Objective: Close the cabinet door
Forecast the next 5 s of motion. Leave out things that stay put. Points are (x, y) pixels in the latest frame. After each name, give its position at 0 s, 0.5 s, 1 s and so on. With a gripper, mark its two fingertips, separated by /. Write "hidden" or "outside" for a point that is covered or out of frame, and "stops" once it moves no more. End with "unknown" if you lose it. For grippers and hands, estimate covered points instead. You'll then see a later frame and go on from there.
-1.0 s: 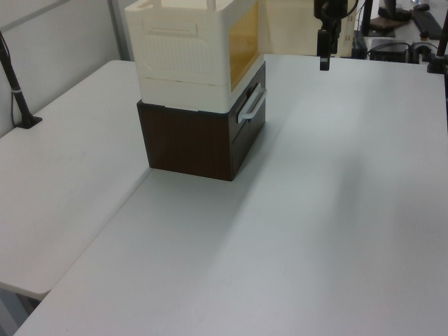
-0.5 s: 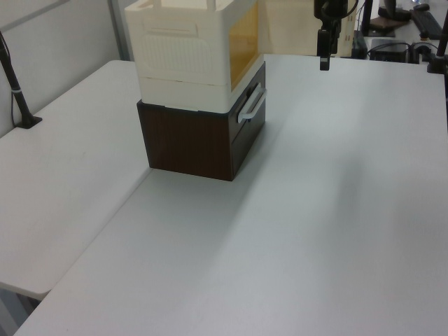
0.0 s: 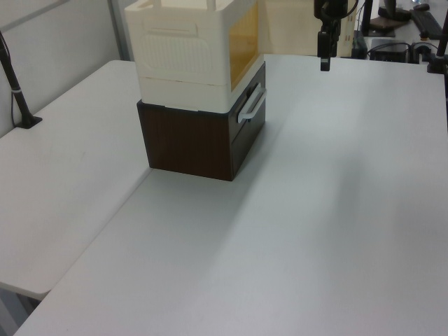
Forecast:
cream cabinet door with orange handle: (309, 24) (309, 24) (309, 24) (309, 24) (309, 24) (309, 24) (305, 31) (272, 43) (246, 43) stops
gripper: (332, 55)/(326, 69) (329, 65)/(329, 66) (326, 48)/(326, 48) (331, 1)/(331, 1) outside outside (331, 1)/(331, 1) (313, 11)/(313, 11) (300, 19)/(300, 19) (263, 31)/(263, 31) (247, 24)/(246, 24)

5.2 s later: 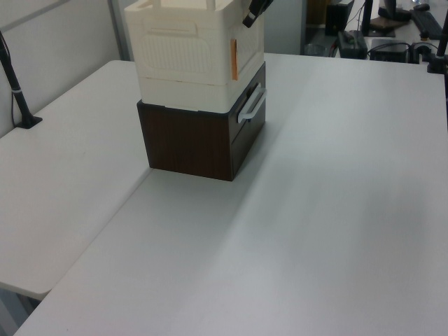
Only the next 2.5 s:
gripper: (246, 23)/(246, 24) (249, 32)/(249, 32) (284, 60)/(284, 60) (321, 60)/(321, 61) (333, 61)/(332, 63) (336, 54)/(330, 66)

